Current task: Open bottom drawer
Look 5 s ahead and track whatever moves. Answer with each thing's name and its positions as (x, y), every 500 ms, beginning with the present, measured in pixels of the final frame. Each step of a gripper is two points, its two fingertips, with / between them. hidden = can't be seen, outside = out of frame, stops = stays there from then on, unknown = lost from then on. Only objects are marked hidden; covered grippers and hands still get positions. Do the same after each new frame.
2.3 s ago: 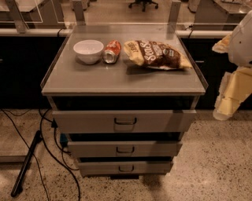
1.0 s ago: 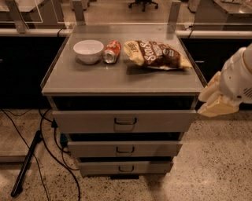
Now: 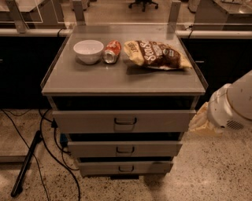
robot gripper with yellow fingers: (189, 126)/(189, 130) (185, 140)/(185, 144) (180, 154)/(180, 158) (176, 164)/(176, 168) (172, 166)/(172, 171) (169, 169)/(170, 173) (165, 174)/(165, 178) (160, 180)/(160, 183) (158, 183)/(158, 186) (158, 184)/(158, 188) (157, 183)/(158, 191)

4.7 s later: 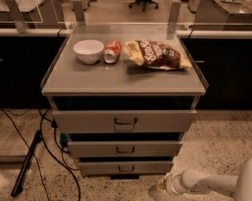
robot gripper with yellow fingers: (157, 184)/(158, 188) (157, 182)/(157, 193) (157, 180)/(157, 197) (158, 170)/(158, 199) (157, 166)/(156, 199) (154, 163)/(154, 199) (153, 161)/(152, 196) (154, 159)/(152, 190) (155, 158)/(152, 188) (156, 158)/(153, 186) (156, 159)/(153, 186)

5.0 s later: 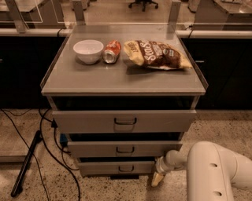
grey drawer with black handle: (125, 166) (125, 166) (125, 166) (125, 168) (125, 169) (126, 170) (126, 172) (126, 173) (126, 174) stops
robot gripper with yellow fingers: (156, 159)/(153, 186) (155, 159)/(153, 187) (154, 159)/(152, 188) (154, 160)/(152, 190) (155, 161)/(154, 192) (157, 163)/(157, 194) (159, 167)/(160, 197) (159, 169)/(162, 198) (160, 171)/(163, 199) (160, 173)/(164, 199) (158, 174)/(165, 199)

